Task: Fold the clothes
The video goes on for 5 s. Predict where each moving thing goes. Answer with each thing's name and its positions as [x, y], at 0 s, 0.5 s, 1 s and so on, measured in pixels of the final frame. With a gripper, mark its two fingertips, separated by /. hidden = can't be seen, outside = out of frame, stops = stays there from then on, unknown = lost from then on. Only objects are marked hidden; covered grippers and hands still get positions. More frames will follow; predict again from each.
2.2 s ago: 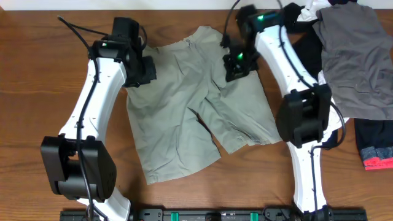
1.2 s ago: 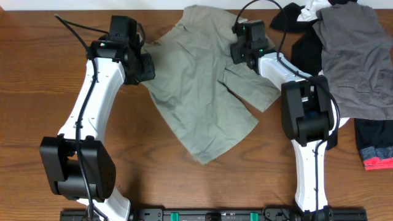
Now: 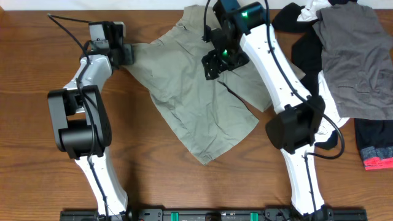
khaki green shorts: [208, 79] [195, 89] [189, 94] [192, 92] [193, 91] [193, 91] [193, 91] [193, 91] [193, 88] [195, 79] [199, 81]
robot's left gripper: [127, 52]/[128, 52] [100, 91]/[100, 90] [110, 100]/[111, 99] [119, 103]/[119, 102] [118, 100]/[119, 100] [118, 97]/[118, 97] [117, 96]/[118, 96] [117, 96]/[118, 96] [117, 96]/[118, 96] [100, 91]/[101, 91] [105, 106]/[106, 106]
robot's right gripper: [208, 77]/[228, 69] [223, 68]/[246, 63] [235, 62]/[254, 62] [236, 78]/[250, 78] [243, 77]/[264, 78] [236, 116]/[256, 115] [243, 159]/[261, 157] [242, 164]/[256, 163] [248, 162]/[248, 162] [277, 114]/[277, 114] [296, 95]/[296, 95]

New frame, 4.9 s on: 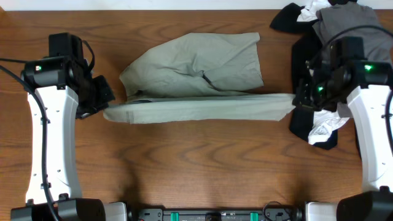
khaki green shorts: [198, 82] [202, 75] [199, 75] [197, 69] stops
robot's left gripper: [105, 105]/[106, 104] [98, 88]/[99, 88] [105, 75]/[106, 75] [116, 52]/[122, 49] [117, 71]/[136, 63] [135, 87]/[140, 85] [140, 90]/[145, 88] [139, 93]/[149, 89] [141, 98]/[152, 95] [142, 97]/[153, 93] [143, 103]/[153, 97]
robot's right gripper: [295, 102]/[295, 102] [288, 53]/[288, 53] [272, 40]/[272, 40] [267, 32]/[267, 32] [259, 31]/[279, 32] [253, 47]/[268, 48] [249, 55]/[265, 55] stops

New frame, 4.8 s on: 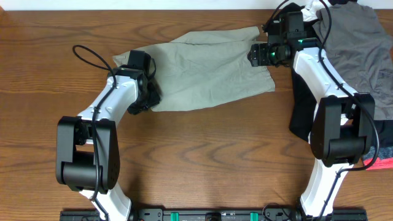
khaki green shorts: [197, 69] [198, 68] [199, 67] [199, 65] [200, 65] [200, 65] [200, 63] [201, 61] [202, 59] [202, 61] [202, 63]
robot's left gripper: [142, 107]/[153, 102] [148, 93]/[156, 88] [153, 83]/[155, 81] [132, 80]/[150, 73] [138, 77]/[151, 73] [143, 69]/[143, 69] [158, 47]/[158, 47] [169, 41]/[169, 41] [155, 38]/[155, 37] [152, 39]/[153, 39] [171, 41]/[178, 39]

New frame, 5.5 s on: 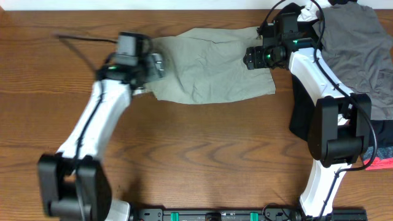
khaki green shorts: [201, 66] [201, 66] [201, 66] [202, 66] [203, 65] [202, 66] [202, 66] [202, 66] [202, 66] [199, 67] [195, 75]
robot's left gripper: [132, 73]/[156, 66] [137, 91]/[151, 85] [126, 90]/[137, 82] [151, 67]/[162, 60] [163, 71]/[174, 65] [160, 72]/[161, 71] [117, 63]/[118, 62] [144, 70]/[158, 64] [165, 71]/[175, 68] [152, 82]/[153, 81] [145, 110]/[155, 106]

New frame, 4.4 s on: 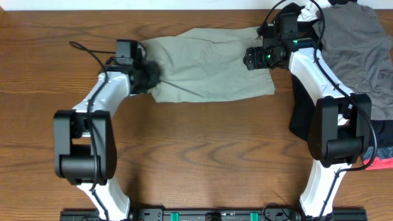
khaki green shorts: [200, 66] [196, 74] [193, 79] [193, 79] [193, 79] [192, 80] [205, 78] [198, 82] [186, 87] [179, 86] [186, 81]
robot's left gripper: [156, 79]/[157, 79] [148, 102]/[155, 99] [136, 102]/[148, 97] [120, 96]/[140, 87] [115, 94]/[132, 82] [115, 103]/[131, 90] [140, 89]/[144, 86] [130, 92]/[131, 91] [118, 98]/[119, 98] [110, 90]/[110, 90] [130, 73]/[131, 73]
robot's right gripper: [244, 60]/[264, 59] [244, 60]/[264, 58] [238, 50]/[238, 50] [232, 64]/[232, 64] [232, 65]/[232, 65] [232, 66]/[232, 66] [232, 66]/[232, 66] [231, 68]/[231, 68] [227, 59]/[227, 59] [232, 65]/[232, 65] [229, 72]/[229, 72]

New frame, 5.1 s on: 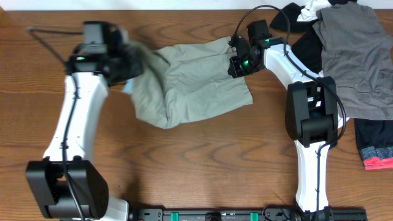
khaki green shorts: [188, 80] [196, 77] [203, 75] [208, 73] [208, 73] [208, 73] [209, 72] [212, 69] [217, 64] stops
robot's left gripper: [143, 63]/[143, 63] [203, 59]/[204, 59] [224, 63]/[236, 64] [210, 47]/[236, 49] [154, 43]/[182, 37] [147, 49]/[176, 45] stops
robot's right gripper: [229, 72]/[229, 72] [229, 73]/[229, 73] [230, 71]/[230, 71] [243, 55]/[244, 55] [236, 52]/[249, 50] [224, 64]/[238, 58] [224, 63]/[225, 63] [235, 33]/[235, 33] [230, 44]/[248, 40] [229, 54]/[238, 54] [221, 67]/[228, 69]

